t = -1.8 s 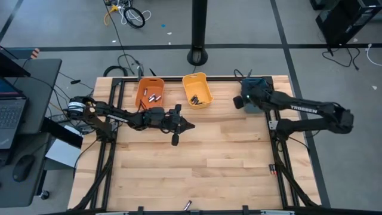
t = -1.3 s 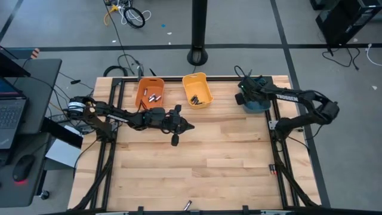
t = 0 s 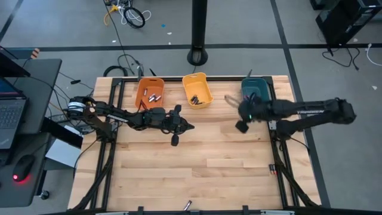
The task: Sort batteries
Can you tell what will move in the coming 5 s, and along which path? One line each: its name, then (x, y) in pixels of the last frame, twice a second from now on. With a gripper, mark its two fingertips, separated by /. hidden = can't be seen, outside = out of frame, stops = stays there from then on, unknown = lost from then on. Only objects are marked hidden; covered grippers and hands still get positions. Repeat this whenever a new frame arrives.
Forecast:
black and copper battery: (271, 169) (271, 169) hidden hidden hidden hidden hidden hidden hidden (248, 175) (247, 176)
robot's right gripper: (239, 114)/(240, 114) (242, 150)/(242, 149) (263, 173)/(265, 164) (273, 175)/(273, 163) (272, 176)/(269, 164) (269, 175)/(269, 166) (258, 185)/(262, 177) (250, 187)/(255, 181) (250, 178)/(251, 176) (237, 167)/(238, 163) (236, 174)/(238, 170)

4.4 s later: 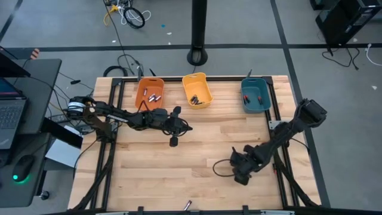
black and copper battery: (248, 175) (247, 176) hidden hidden hidden hidden hidden hidden hidden hidden (199, 93)
robot's left gripper: (193, 129)/(193, 129) (193, 128)/(193, 129) (193, 128)/(193, 129) (193, 128)/(193, 129) (193, 127)/(193, 128) (193, 122)/(193, 122) (187, 107)/(187, 107) (183, 105)/(183, 106) (182, 107)/(182, 107) (182, 107)/(182, 107) (183, 113)/(183, 113)
robot's right gripper: (239, 168)/(240, 163) (235, 169)/(236, 167) (247, 177)/(250, 171) (248, 174)/(250, 170) (243, 169)/(244, 167) (220, 151)/(220, 149) (205, 118)/(206, 116) (199, 92)/(199, 90) (199, 92)/(199, 91) (197, 94)/(198, 90) (214, 110)/(214, 109)

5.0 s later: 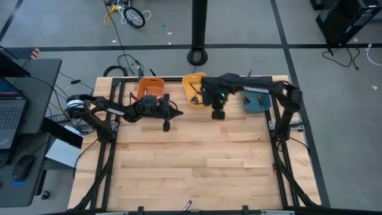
robot's right gripper: (214, 110)/(214, 109) (246, 149)/(247, 147) (264, 170)/(267, 160) (274, 180)/(273, 166) (277, 177)/(274, 163) (273, 175)/(273, 163) (252, 156)/(251, 146) (247, 153)/(246, 147) (241, 151)/(241, 148) (228, 117)/(228, 115) (248, 91)/(250, 90)

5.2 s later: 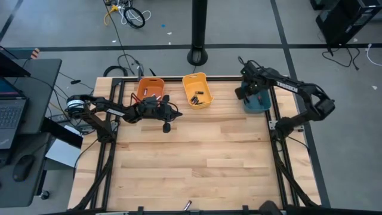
robot's left gripper: (183, 114)/(183, 114) (183, 115)/(183, 115) (184, 119)/(184, 120) (179, 141)/(179, 141) (175, 163)/(175, 164) (178, 191)/(178, 192) (176, 206)/(176, 207) stops
robot's right gripper: (247, 93)/(249, 93) (246, 97)/(248, 96) (247, 92)/(250, 90) (230, 108)/(230, 107) (215, 134)/(215, 134) (203, 177)/(203, 176) (194, 202)/(193, 198) (192, 207)/(189, 201) (191, 205)/(189, 200) (191, 204)/(189, 200) (190, 207)/(189, 206)

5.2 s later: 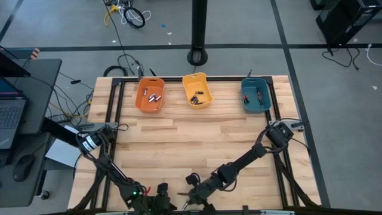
silver battery: (186, 205) (186, 205) (186, 205) (186, 205) (185, 205) (181, 201) (178, 200) (175, 201) (180, 199) (182, 202) hidden
robot's left gripper: (177, 209)/(177, 209) (178, 208)/(178, 208) (188, 206)/(188, 206) (189, 206)/(189, 207) (189, 205)/(188, 205) (183, 192)/(183, 192) (175, 199)/(176, 204) (174, 197)/(176, 202) (180, 195)/(183, 200) (183, 205)/(184, 211) (190, 206)/(190, 207)
robot's right gripper: (189, 205)/(189, 205) (189, 205)/(189, 205) (206, 190)/(206, 190) (211, 189)/(211, 189) (211, 188)/(211, 188) (213, 188)/(213, 187) (213, 188)/(213, 188) (214, 189)/(214, 189) (214, 190)/(214, 189) (206, 203)/(206, 203) (204, 203)/(204, 203)

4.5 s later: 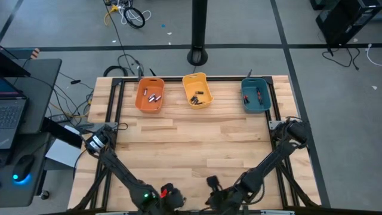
robot's left gripper: (183, 205)/(184, 211) (190, 206)/(190, 207) (184, 202)/(184, 202) (176, 194)/(176, 194) (165, 181)/(165, 181) (162, 174)/(163, 177) (168, 166)/(169, 173) (168, 152)/(168, 159) (167, 159)/(166, 162) (169, 156)/(169, 157) (165, 113)/(166, 115)
robot's right gripper: (206, 203)/(206, 203) (204, 203)/(204, 203) (207, 203)/(207, 203) (207, 203)/(207, 203) (209, 201)/(209, 201) (209, 201)/(209, 200) (209, 200)/(209, 199) (210, 200)/(209, 200) (213, 199)/(213, 199) (218, 190)/(218, 190) (219, 176)/(219, 176)

